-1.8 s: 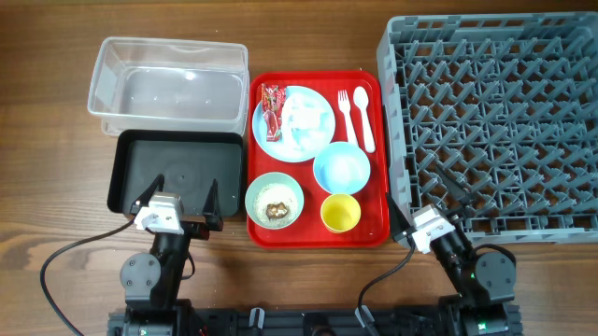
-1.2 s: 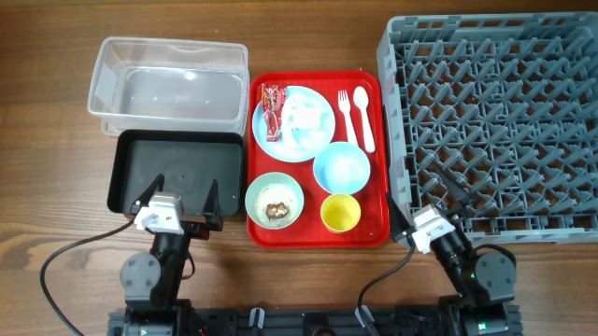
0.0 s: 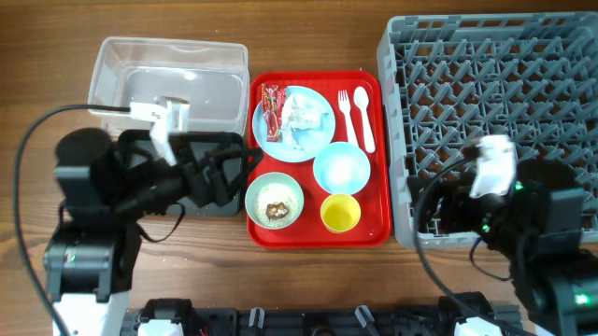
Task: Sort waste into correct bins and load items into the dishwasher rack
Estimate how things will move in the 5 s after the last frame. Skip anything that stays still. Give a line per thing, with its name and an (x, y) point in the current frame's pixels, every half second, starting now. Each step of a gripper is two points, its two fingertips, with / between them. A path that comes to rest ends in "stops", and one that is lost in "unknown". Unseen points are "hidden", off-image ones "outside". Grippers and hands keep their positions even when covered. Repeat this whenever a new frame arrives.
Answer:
yellow cup: (340, 213) (340, 213) (343, 207) (326, 170) (344, 150) (394, 153) (427, 177) (431, 164) stops
green bowl: (275, 201) (275, 201) (275, 201) (275, 201) (275, 201) (275, 201) (275, 201) (275, 201) (275, 201) (275, 201) (250, 168)
robot's left gripper: (229, 133)/(258, 151) (304, 187)/(338, 195) (326, 214)/(327, 214) (294, 141)/(294, 140) (297, 147)/(297, 147) (297, 145)/(297, 145) (297, 145)/(297, 144) (295, 147)/(302, 144) (285, 170)/(308, 163) (299, 204)/(309, 207) (282, 178)/(282, 178)
robot's right gripper: (407, 181)/(457, 178) (417, 158)/(467, 165) (409, 158)/(457, 168) (360, 166)/(385, 142) (313, 165)/(320, 145) (362, 168)/(382, 152) (431, 182)/(461, 191) (417, 151)/(458, 164) (414, 148)/(452, 157) (407, 152)/(447, 155) (407, 154)/(446, 157)

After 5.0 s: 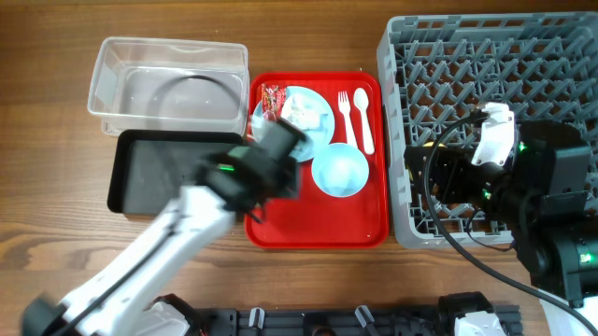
green bowl: (250, 168) (231, 160) (220, 158) (248, 177) (276, 197) (281, 201) stops
crumpled white napkin: (302, 118) (302, 118) (302, 118) (302, 118) (302, 118) (302, 118) (281, 82) (223, 87) (184, 98) (184, 98) hidden
red wrapper: (273, 112) (273, 112) (273, 112) (273, 112) (273, 112) hidden (273, 112) (273, 112) (273, 112) hidden (207, 101)
robot's left gripper: (282, 178)/(282, 178) (226, 146)/(226, 146) (211, 137)/(211, 137) (212, 156)/(212, 156) (295, 193)/(296, 193) (281, 114)/(318, 114) (293, 107)/(293, 107) (229, 82)/(261, 76) (277, 123)/(286, 124) (212, 76)/(223, 74) (203, 118)/(258, 120)
robot's right gripper: (407, 154)/(446, 157) (407, 154)/(446, 158) (407, 155)/(446, 159) (407, 158)/(446, 161) (407, 155)/(447, 159) (406, 155)/(447, 159) (404, 152)/(445, 157) (404, 157)/(445, 162) (405, 159)/(446, 164) (405, 161)/(446, 166) (411, 164)/(460, 168)

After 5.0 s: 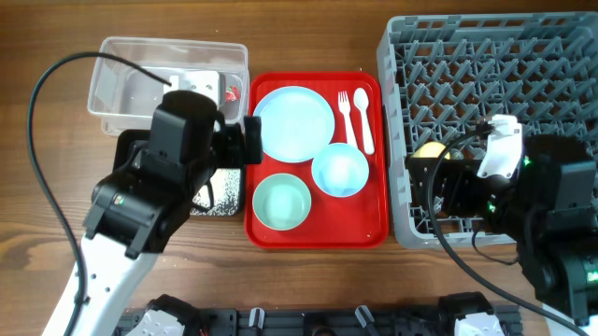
light blue bowl: (340, 170) (340, 170) (340, 170) (340, 170) (340, 170) (342, 170) (381, 142) (428, 108) (508, 103) (505, 112) (498, 90)
robot's left gripper: (203, 118)/(258, 120) (158, 123)/(217, 120) (167, 185)/(212, 183) stops
robot's right gripper: (411, 164)/(460, 168) (387, 151)/(433, 162) (367, 110)/(407, 120) (365, 114)/(404, 124) (337, 161)/(379, 153) (352, 168)/(354, 168) (350, 160)/(368, 154) (375, 145)/(375, 145) (545, 107)/(545, 107) (515, 111)/(515, 111) (518, 98)/(518, 98)

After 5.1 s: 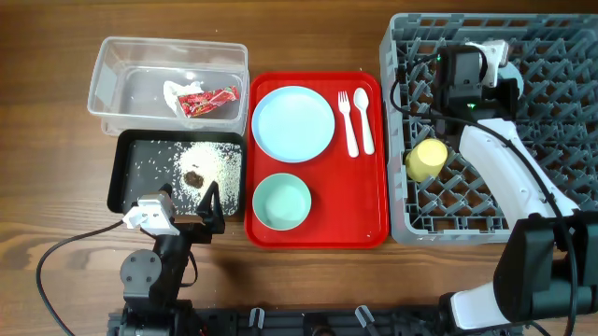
green bowl: (281, 202) (281, 202) (281, 202) (281, 202) (302, 197) hidden hidden (544, 113) stops
light blue bowl: (498, 85) (484, 98) (470, 111) (461, 119) stops
light blue plate: (293, 124) (293, 124) (293, 124) (293, 124) (293, 124) (293, 124) (293, 124) (293, 124) (293, 124) (293, 133) (436, 67)
robot's right gripper: (514, 87)/(514, 87) (526, 91)/(526, 91) (491, 119)/(496, 117) (331, 154)/(354, 144) (322, 190)/(323, 190) (593, 111)/(593, 112) outside (554, 86)/(576, 84) (328, 139)/(354, 129) (326, 142)/(329, 143) (458, 68)/(458, 68)

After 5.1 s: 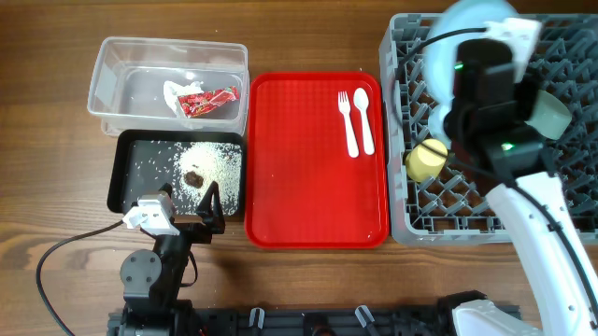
light blue plate: (472, 49) (550, 51) (528, 58) stops
white plastic fork: (348, 123) (348, 123) (348, 123) (348, 123) (348, 116) (411, 84) (408, 105) stops
white plastic spoon: (364, 119) (364, 119) (364, 119) (364, 119) (368, 119) (369, 119) (367, 121) (367, 117) (405, 74) hidden hidden
robot's right gripper: (523, 59)/(523, 59) (586, 39)/(586, 39) (496, 43)/(537, 29) (312, 119)/(342, 110) (343, 126)/(344, 125) (400, 76)/(415, 75) (341, 107)/(364, 104) (349, 127)/(351, 127) (398, 76)/(418, 74) (393, 99)/(447, 85) (418, 134)/(472, 131)

